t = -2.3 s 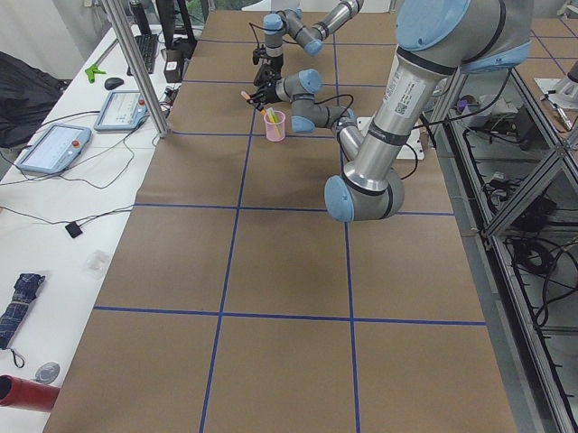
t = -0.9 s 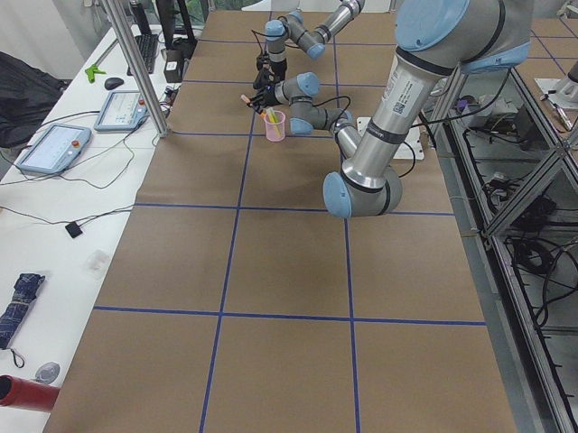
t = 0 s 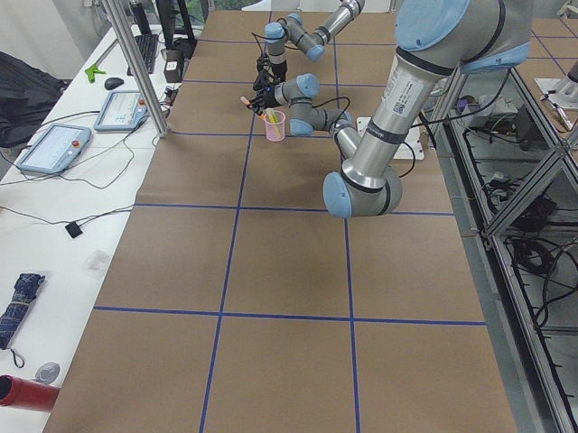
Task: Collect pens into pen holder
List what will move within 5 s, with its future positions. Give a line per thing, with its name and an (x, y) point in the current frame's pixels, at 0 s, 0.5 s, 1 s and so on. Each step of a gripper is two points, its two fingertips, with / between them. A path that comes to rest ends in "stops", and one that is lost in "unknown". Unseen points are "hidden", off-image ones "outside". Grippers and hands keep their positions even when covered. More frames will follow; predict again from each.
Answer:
orange pen: (254, 107) (254, 107) (254, 107) (254, 107) (254, 106) (254, 106) (254, 106) (254, 106) (254, 105) (259, 111) (265, 117)
robot's left gripper: (248, 107)/(250, 104) (248, 107)/(250, 104) (248, 107)/(250, 104) (248, 106)/(250, 103) (248, 106)/(250, 103) (248, 106)/(250, 103) (248, 106)/(250, 103) (248, 106)/(249, 103) (249, 104)/(250, 101) (255, 106)/(256, 103) (264, 111)/(266, 108)
robot's right gripper: (283, 96)/(284, 90) (283, 95)/(284, 90) (283, 95)/(284, 90) (283, 95)/(284, 91) (284, 95)/(284, 92) (284, 96)/(284, 92) (284, 96)/(285, 92) (285, 95)/(285, 93) (282, 90)/(283, 88) (277, 83)/(277, 81) (272, 77)/(273, 75)

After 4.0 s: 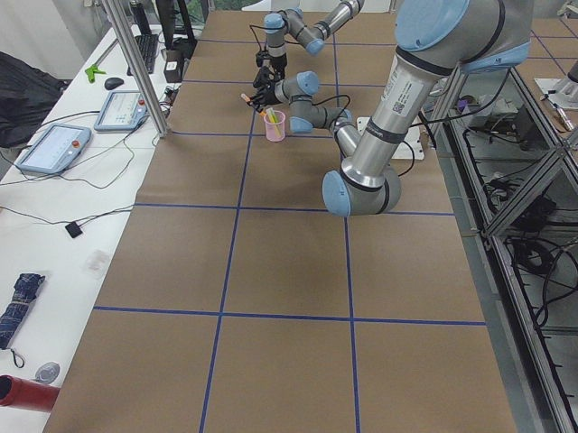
orange pen: (254, 105) (260, 111) (266, 118) (272, 125) stops
purple pen: hidden hidden hidden (269, 70) (260, 65) (254, 63) (259, 75) (265, 87) (269, 95) (269, 99) (270, 104)
robot's left gripper: (249, 104)/(251, 101) (256, 106)/(257, 103) (265, 112)/(266, 109) (266, 113)/(270, 105) (256, 107)/(265, 91) (226, 122)/(234, 105) (216, 144)/(224, 126) (213, 153)/(220, 135) (211, 158)/(219, 139) stops
robot's right gripper: (282, 89)/(282, 88) (276, 82)/(277, 80) (272, 77)/(272, 75) (264, 72)/(264, 70) (252, 65)/(252, 64) (246, 63)/(246, 62) (249, 71)/(248, 70) (260, 85)/(259, 84) (265, 95)/(264, 94) (265, 98)/(264, 97) (266, 103)/(265, 102)

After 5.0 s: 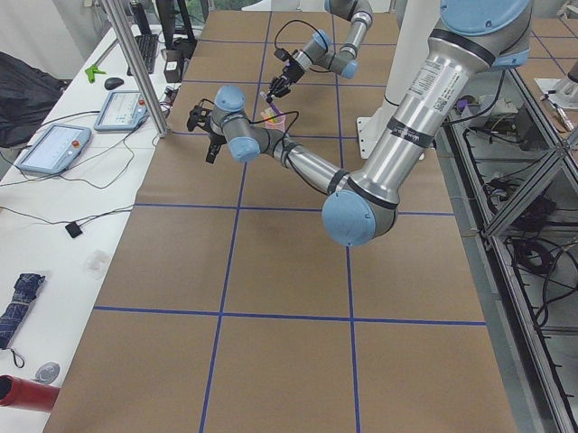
purple pen: (270, 104) (272, 110) (273, 117) (275, 124) stops
robot's left gripper: (210, 161)/(218, 143) (210, 162)/(218, 144) (210, 162)/(218, 144) (204, 163)/(213, 144) (189, 179)/(203, 160) (187, 229)/(206, 209) (201, 275)/(217, 251) (204, 310)/(220, 282) (216, 315)/(230, 285) (221, 319)/(235, 288) (222, 320)/(236, 289)
robot's right gripper: (266, 103)/(265, 102) (267, 105)/(265, 103) (269, 105)/(264, 100) (268, 93)/(263, 87) (259, 66)/(256, 60) (253, 38)/(256, 33) (260, 32)/(262, 23) (260, 22)/(262, 13) (267, 9)/(269, 2) (276, 5)/outside (282, 7)/(284, 1)

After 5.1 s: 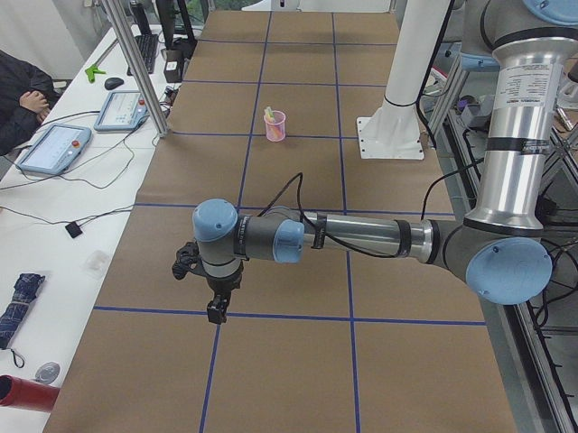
robot's left gripper: (223, 320)/(236, 289) (234, 328)/(246, 297) (241, 328)/(251, 296) stops

